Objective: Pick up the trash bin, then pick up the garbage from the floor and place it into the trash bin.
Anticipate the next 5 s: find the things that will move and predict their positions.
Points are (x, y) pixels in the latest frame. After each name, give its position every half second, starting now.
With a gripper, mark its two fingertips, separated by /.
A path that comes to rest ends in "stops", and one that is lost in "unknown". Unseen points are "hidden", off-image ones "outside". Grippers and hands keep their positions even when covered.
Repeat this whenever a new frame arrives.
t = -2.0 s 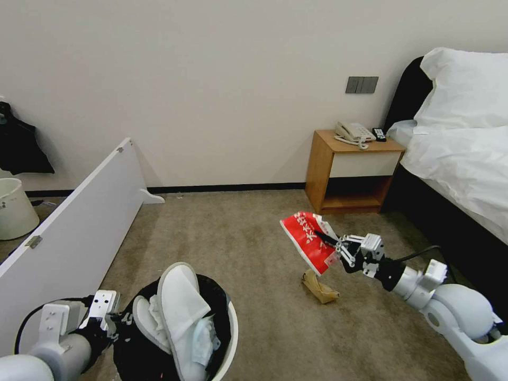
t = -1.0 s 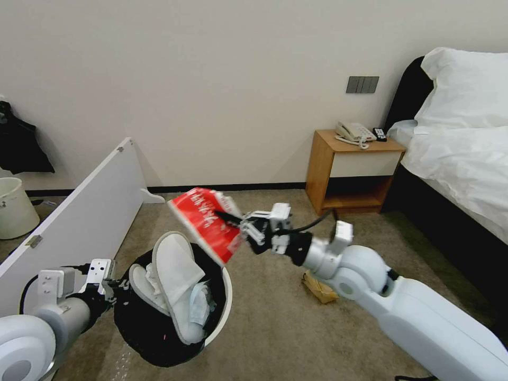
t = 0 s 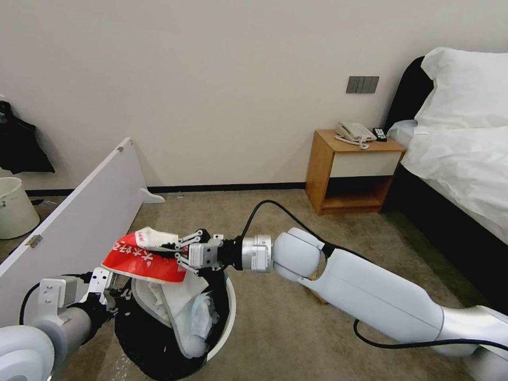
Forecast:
red and white paper bag: (148, 256) (162, 278) (176, 300) (183, 310) (170, 318) (169, 322) (172, 324) stops
white slipper: (183, 302) (181, 307) (178, 312) (179, 316) (172, 319) (173, 319) (176, 318) (177, 318) (178, 320) (178, 321) (175, 318)
white slipper: (153, 302) (153, 306) (153, 311) (154, 314) (149, 317) (150, 317) (153, 317) (153, 318) (152, 319) (150, 320) (147, 319)
light blue face mask: (203, 315) (196, 324) (189, 332) (187, 339) (178, 343) (180, 343) (185, 342) (190, 343) (192, 345) (192, 344) (191, 338)
robot's right gripper: (154, 254)/(154, 254) (169, 279)/(169, 279) (181, 297)/(181, 297) (189, 307)/(189, 307) (172, 314)/(172, 314) (155, 320)/(155, 320) (153, 323)/(154, 324) (158, 298)/(162, 325) (177, 276)/(183, 324) (186, 256)/(188, 311) (271, 181)/(251, 217)

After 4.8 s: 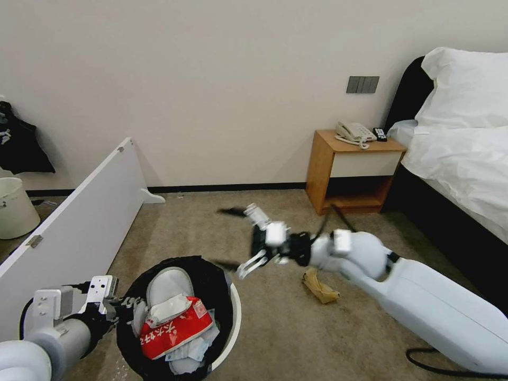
white trash bin with black liner: (179, 320) (174, 315) (171, 314) (163, 319) (156, 326) stops
red and white paper bag: (175, 326) (171, 321) (170, 321) (163, 327) (154, 336) stops
brown paper bag: (320, 287) (320, 287) (320, 287) (320, 287) (320, 287) (321, 291) (323, 295) (324, 299) (327, 306) (329, 315) (333, 325)
white slipper: (177, 321) (172, 314) (170, 314) (163, 319) (154, 329) stops
white slipper: (149, 320) (144, 318) (141, 320) (134, 327) (127, 336) stops
light blue face mask: (192, 341) (190, 333) (189, 331) (183, 335) (174, 344) stops
robot's left gripper: (139, 295)/(139, 295) (132, 294)/(133, 294) (129, 298)/(130, 298) (117, 309)/(118, 309) (109, 318)/(110, 318) stops
robot's right gripper: (232, 205)/(219, 253) (327, 183)/(300, 208) (408, 222)/(367, 231) (400, 276)/(359, 282) (394, 282)/(355, 288) (392, 285)/(354, 291) stops

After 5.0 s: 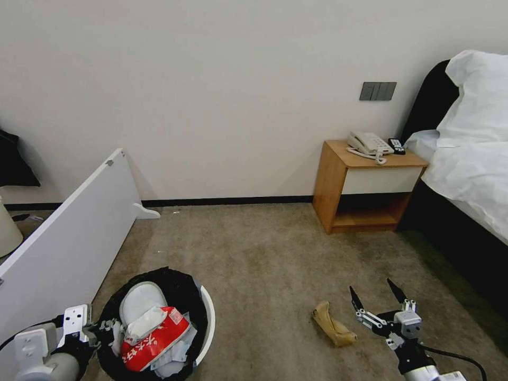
brown paper bag: (333, 325) (337, 339) (337, 342) (337, 343) (337, 343) (337, 343) (337, 343) (337, 343) (337, 343) (339, 342) (345, 300)
robot's left gripper: (112, 316)/(113, 316) (112, 316)/(113, 315) (112, 314)/(112, 314) (115, 309)/(115, 309) stops
robot's right gripper: (389, 283)/(352, 290) (389, 283)/(352, 290) (394, 302)/(360, 313) (393, 321)/(363, 335) (379, 331)/(352, 345) (363, 334)/(337, 346) (347, 326)/(323, 336) (337, 324)/(313, 332) (334, 334)/(317, 339) (333, 334)/(329, 335) (336, 312)/(336, 312)

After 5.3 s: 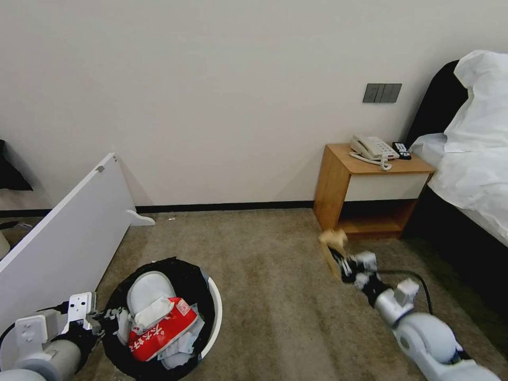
white trash bin with black liner: (162, 318) (164, 317) (165, 317) (167, 319) (169, 320) (172, 324) (176, 329) (174, 328) (174, 324) stops
red and white paper bag: (161, 328) (163, 325) (164, 324) (166, 326) (167, 328) (170, 333) (174, 340) (173, 338) (172, 334) stops
brown paper bag: (336, 253) (265, 188) (183, 202) (163, 252) (163, 282) (160, 293) (168, 291) (182, 287) (186, 293) (187, 304) (184, 326)
white slipper: (161, 320) (164, 317) (164, 316) (166, 318) (168, 320) (171, 325) (175, 331) (173, 330) (173, 325) stops
white slipper: (134, 327) (136, 323) (137, 322) (139, 324) (142, 326) (144, 329) (148, 337) (146, 335) (146, 331) stops
light blue face mask: (180, 336) (183, 333) (183, 333) (185, 336) (186, 338) (189, 344) (194, 352) (192, 350) (192, 346) (191, 342) hidden
robot's left gripper: (119, 306)/(120, 306) (122, 300)/(123, 300) (123, 298)/(124, 298) (123, 299)/(124, 298) (127, 301)/(128, 301) (131, 304)/(132, 304) (134, 311)/(135, 311) (132, 311)/(133, 311) (132, 309)/(133, 309) stops
robot's right gripper: (333, 254)/(333, 254) (254, 182)/(253, 182) (173, 192)/(173, 192) (158, 253)/(158, 253) (161, 285)/(161, 285) (159, 296)/(158, 298) (170, 291)/(159, 311) (184, 280)/(164, 319) (187, 278)/(168, 318) (187, 278)/(168, 320) (192, 275)/(173, 317)

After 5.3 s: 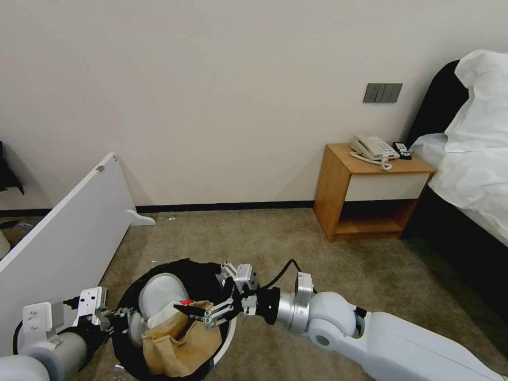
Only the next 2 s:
white trash bin with black liner: (175, 322) (173, 324) (169, 321) (168, 314) (170, 313)
red and white paper bag: (174, 331) (172, 333) (168, 329) (166, 321) (168, 318)
brown paper bag: (182, 340) (180, 342) (177, 337) (176, 329) (177, 328)
white slipper: (174, 322) (172, 325) (168, 322) (166, 314) (168, 311)
white slipper: (145, 330) (144, 333) (140, 330) (138, 321) (140, 318)
robot's left gripper: (132, 307)/(133, 307) (131, 313)/(132, 312) (126, 310)/(127, 310) (124, 299)/(125, 299) (125, 296)/(126, 296)
robot's right gripper: (198, 267)/(179, 307) (228, 236)/(208, 266) (334, 201)/(304, 209) (398, 235)/(358, 241) (406, 248)/(361, 251)

